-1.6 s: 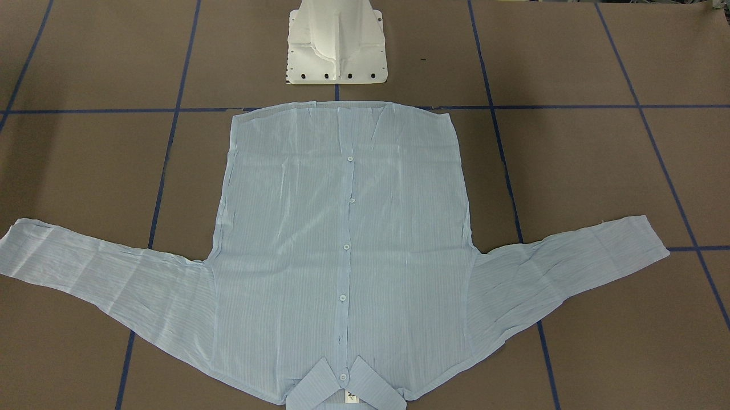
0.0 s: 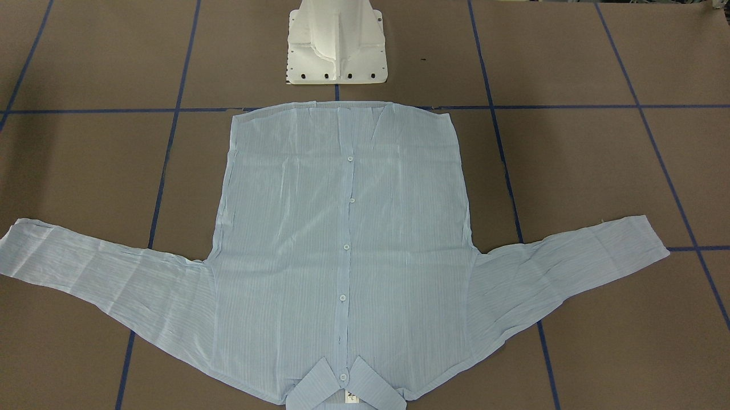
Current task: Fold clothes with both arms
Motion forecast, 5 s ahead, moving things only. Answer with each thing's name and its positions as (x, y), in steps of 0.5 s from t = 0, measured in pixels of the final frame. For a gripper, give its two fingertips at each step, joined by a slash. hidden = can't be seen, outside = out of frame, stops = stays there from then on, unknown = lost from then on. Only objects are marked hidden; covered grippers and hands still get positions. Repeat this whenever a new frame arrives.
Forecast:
light blue button-up shirt: (340, 264) (340, 264) (340, 264) (340, 264) (340, 264) (340, 264) (340, 264) (343, 264) (350, 264) (357, 264) (362, 264)
robot's right gripper: outside outside outside (10, 244)/outside (19, 239)/outside (22, 235)/outside (13, 235)/(11, 235) (12, 240)/(12, 240) (10, 245)/(10, 245) (119, 270)/(119, 270) (269, 264)/(269, 264)

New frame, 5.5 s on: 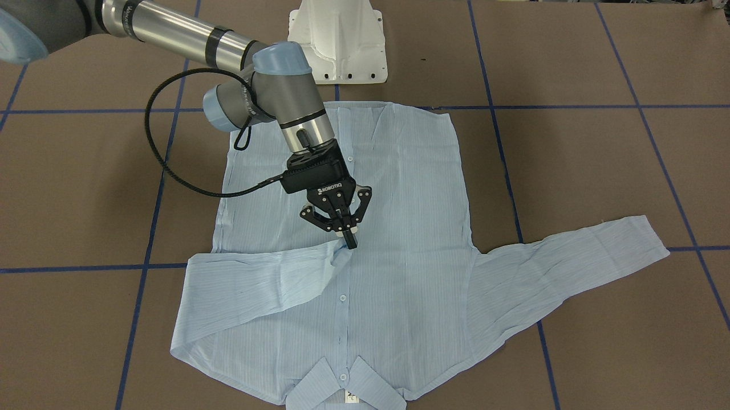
robot's left gripper: outside outside outside outside outside outside/(710, 162) (713, 207)/(675, 200) (671, 213)/(646, 210) (652, 222)/(630, 219) stops
robot's right gripper: (355, 249)/(355, 249) (394, 243)/(394, 243) (415, 239)/(414, 239) (430, 236)/(411, 240) (344, 298)/(293, 300) (120, 342)/(57, 351) (7, 310)/outside outside outside stops

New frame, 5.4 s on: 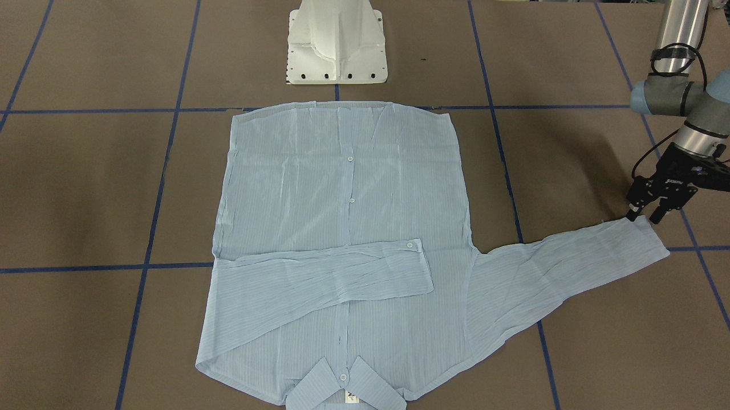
light blue button-up shirt: (370, 263) (370, 263) (370, 263) (370, 263) (367, 263) (360, 262) (353, 261) (348, 260) stops
robot's left gripper: (652, 223)/(629, 220) (649, 223)/(632, 221) (646, 223)/(636, 222) (641, 222)/(640, 222) (630, 225)/(629, 225) (593, 235)/(593, 235) (501, 268)/(501, 268) (377, 254)/(377, 254) (318, 222)/(318, 222) (294, 205)/(292, 204) (304, 201)/(276, 188)
robot's right gripper: outside outside outside outside outside outside outside outside outside outside (9, 283)/outside

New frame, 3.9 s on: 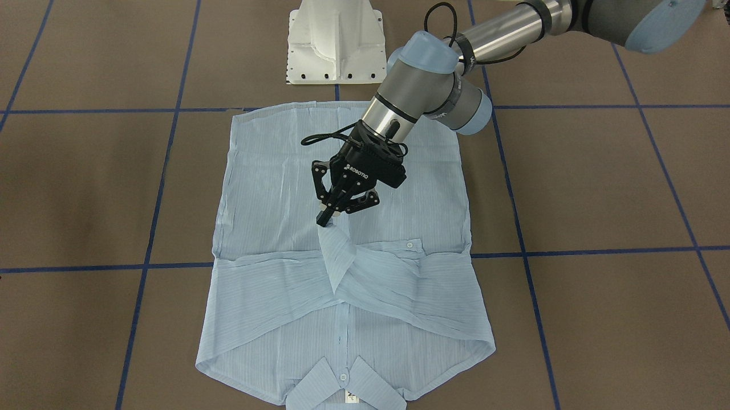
robot's left gripper: (321, 225)/(321, 225) (295, 206)/(294, 205) (301, 204)/(277, 192) (371, 180)/(331, 161) (452, 158)/(412, 147) (471, 136)/(435, 132) (461, 121)/(434, 122) (453, 120)/(441, 120) (447, 120)/(444, 120) (442, 119)/(441, 119) (437, 118)/(436, 118)
robot's right gripper: outside outside (4, 284)/outside (107, 242)/(58, 241) (189, 164)/(148, 163) (222, 141)/(186, 138) (223, 139)/(188, 136) (222, 139)/(187, 137) (222, 140)/(187, 137) (219, 137)/(183, 134) (229, 126)/(198, 124)

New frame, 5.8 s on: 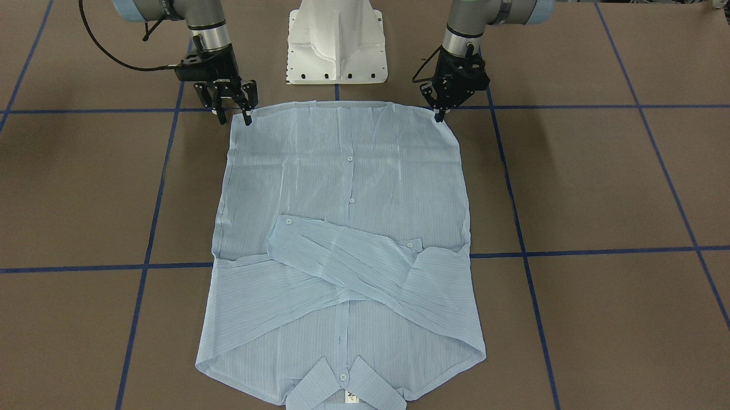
light blue button-up shirt: (342, 259) (342, 259) (342, 259) (341, 252) (335, 218) (329, 183) (328, 187) (329, 211) (330, 233) stops
robot's left gripper: (438, 122)/(438, 122) (438, 122)/(438, 122) (438, 122)/(438, 122) (432, 113)/(432, 113) (423, 53)/(423, 53) (432, 6)/(432, 6) (445, 99)/(445, 99) (471, 143)/(470, 143) (463, 229)/(463, 229) (462, 250)/(462, 250) (463, 250)/(458, 250)
robot's right gripper: (250, 126)/(225, 125) (246, 126)/(228, 126) (242, 124)/(238, 124) (235, 115)/(235, 115) (214, 48)/(214, 47) (205, 30)/(205, 30) (204, 96)/(203, 96) (183, 152)/(183, 152) (190, 244)/(190, 243) (189, 274)/(188, 274) (190, 278)/(183, 275)

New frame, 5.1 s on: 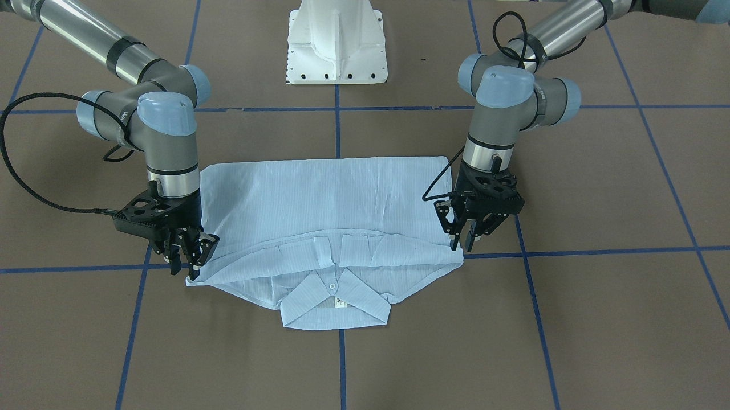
light blue button-up shirt: (328, 233) (328, 233) (328, 233) (328, 233) (335, 235) (346, 237) (361, 245) (384, 263) (407, 282) (417, 290) (417, 290)
robot's left gripper: (465, 249)/(455, 249) (482, 217)/(443, 210) (456, 169)/(421, 164) (449, 167)/(426, 165) (445, 168)/(429, 166) (440, 167)/(440, 166) (506, 226)/(506, 226) (541, 334)/(541, 334) (528, 380)/(518, 380) (545, 343)/(502, 337) (535, 318)/(488, 312)
robot's right gripper: (193, 278)/(180, 274) (207, 268)/(166, 260) (209, 266)/(167, 259) (210, 266)/(168, 259) (209, 266)/(167, 258) (210, 267)/(168, 259) (213, 267)/(170, 259) (216, 265)/(174, 258) (222, 264)/(180, 257) (270, 280)/(231, 268) (309, 279)/(280, 260)

